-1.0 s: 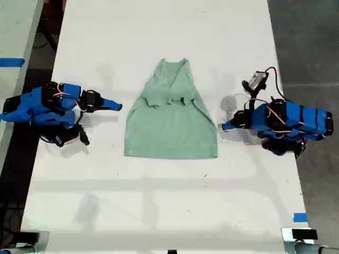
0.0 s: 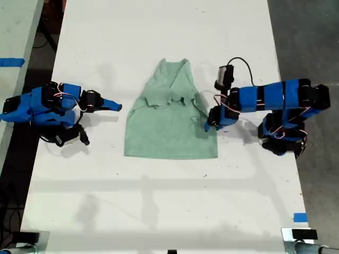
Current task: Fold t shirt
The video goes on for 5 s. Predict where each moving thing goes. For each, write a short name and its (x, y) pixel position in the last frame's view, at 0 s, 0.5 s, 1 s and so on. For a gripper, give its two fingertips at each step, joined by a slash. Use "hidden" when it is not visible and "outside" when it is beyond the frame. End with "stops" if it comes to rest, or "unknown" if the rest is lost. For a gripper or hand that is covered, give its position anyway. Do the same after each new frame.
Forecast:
green t-shirt: (171, 116) (172, 117) (185, 121) (179, 120) (176, 120) stops
robot's right gripper: (214, 126)/(221, 127) (221, 131)/(228, 132) (228, 130)/(230, 130) (198, 126)/(199, 126) (186, 132)/(196, 130) (212, 122)/(214, 122) (225, 131)/(226, 132) stops

